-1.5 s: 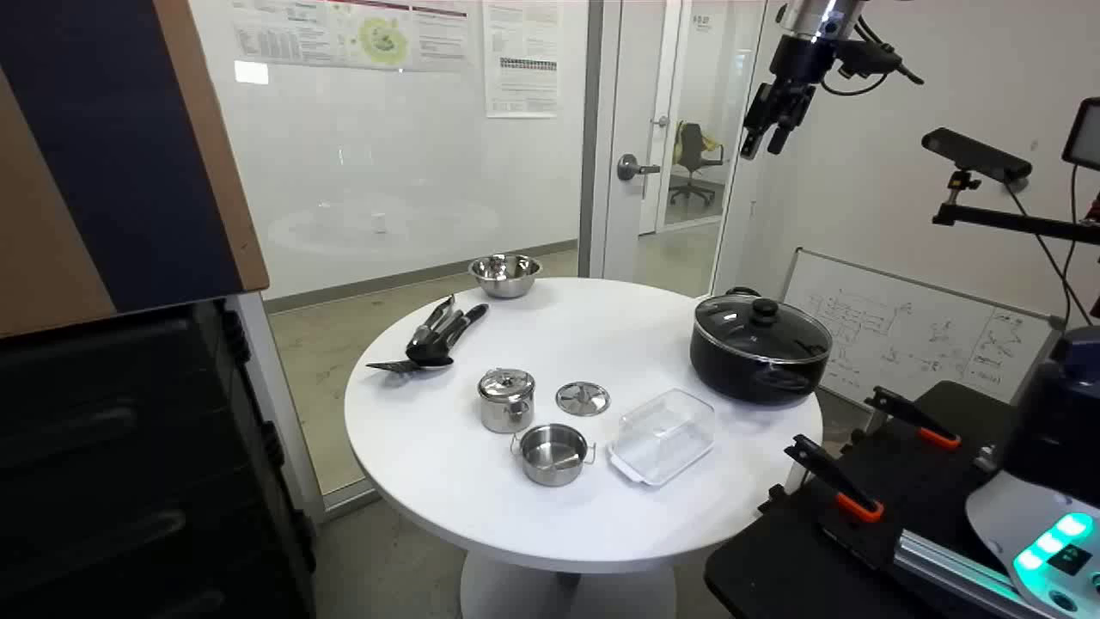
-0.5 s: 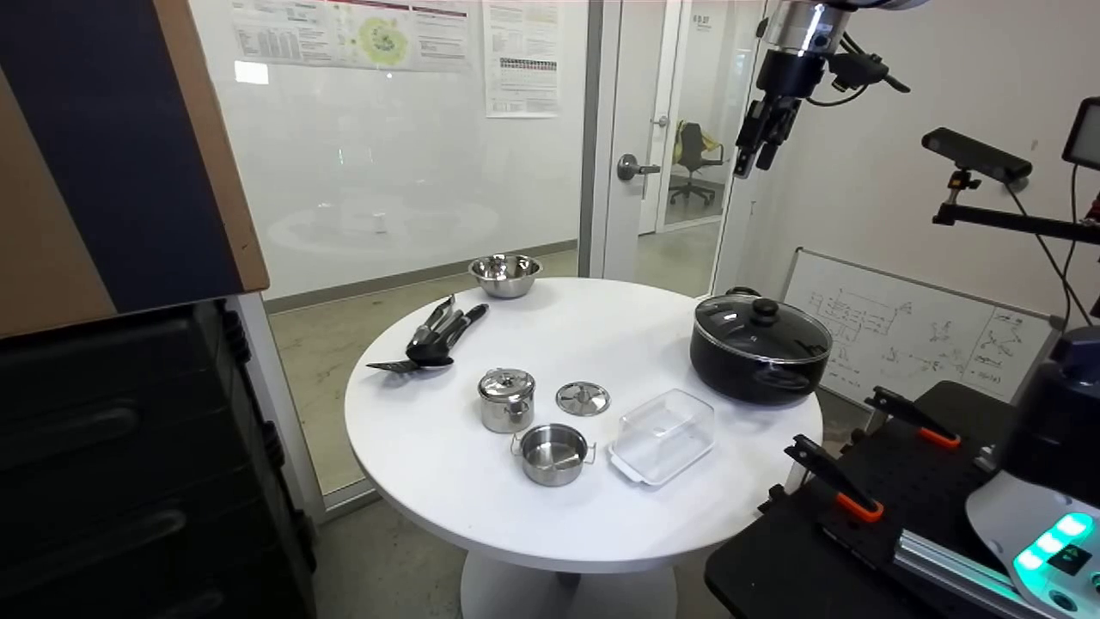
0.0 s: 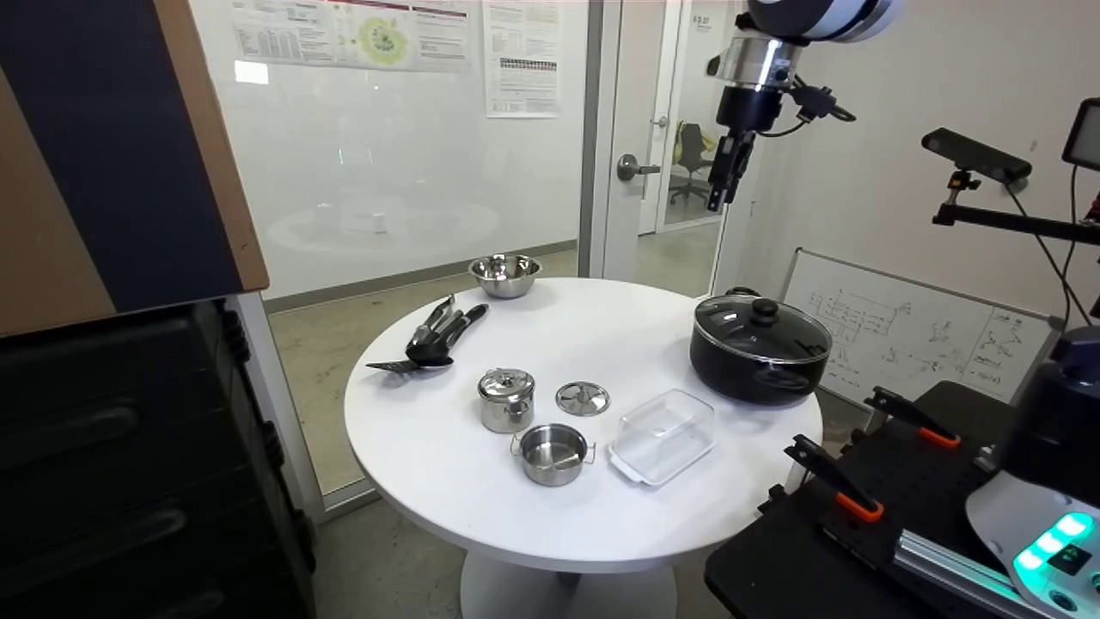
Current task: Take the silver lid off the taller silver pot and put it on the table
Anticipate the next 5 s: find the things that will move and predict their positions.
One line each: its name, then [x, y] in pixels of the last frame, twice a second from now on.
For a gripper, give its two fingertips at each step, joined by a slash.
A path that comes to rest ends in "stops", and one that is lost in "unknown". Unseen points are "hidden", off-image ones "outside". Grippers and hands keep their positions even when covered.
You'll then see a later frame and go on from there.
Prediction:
gripper: [727, 200]/[714, 211] [651, 253]/[650, 271] [578, 292]/[583, 319] [547, 324]/[549, 355] [548, 323]/[548, 353] [544, 334]/[543, 364] [524, 345]/[522, 376] [512, 349]/[508, 379] [503, 362]/[499, 393] stops

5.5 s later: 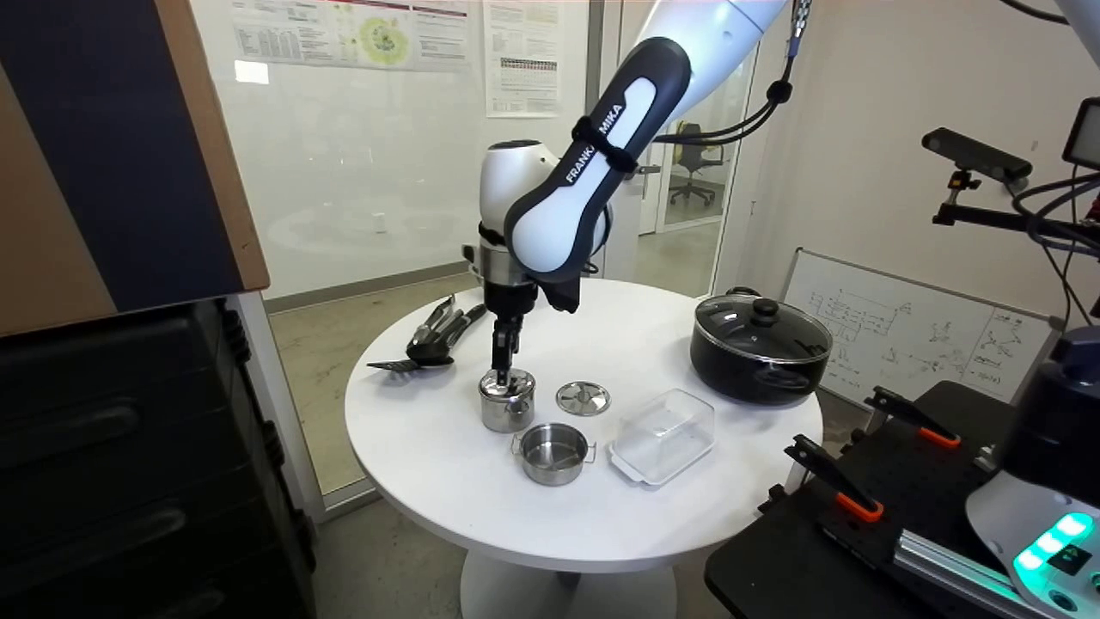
small silver pot lid: [505, 382] [505, 382] [505, 382] [505, 382] [505, 383] [505, 383] [503, 381] [507, 364] [543, 326] [570, 339] [562, 358]
gripper: [512, 353]/[503, 384] [526, 354]/[518, 383] [524, 356]/[516, 385] [520, 361]/[512, 388] [511, 370]/[506, 386] [504, 372]/[500, 386] [500, 375]/[499, 381] [501, 354]/[499, 360] [547, 311]/[544, 316] [574, 335]/[570, 339] [563, 348]/[559, 351]

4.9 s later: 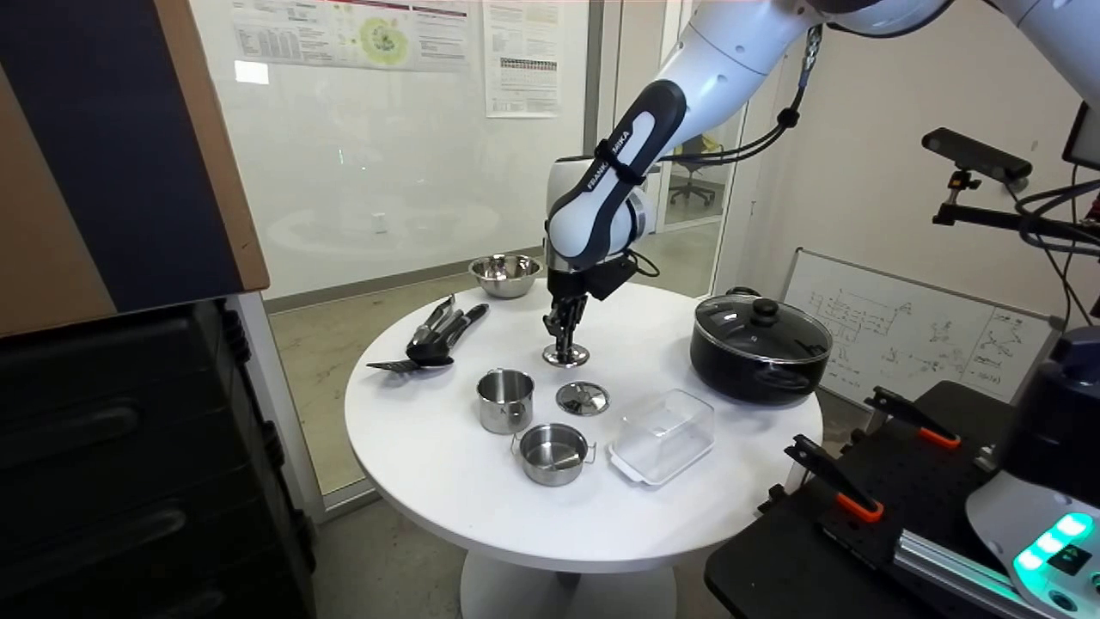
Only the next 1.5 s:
small silver pot lid: [566, 354] [554, 367] stops
gripper: [567, 347]/[563, 351] [556, 352]/[549, 357] [550, 355]/[540, 363] [524, 322]/[504, 341]

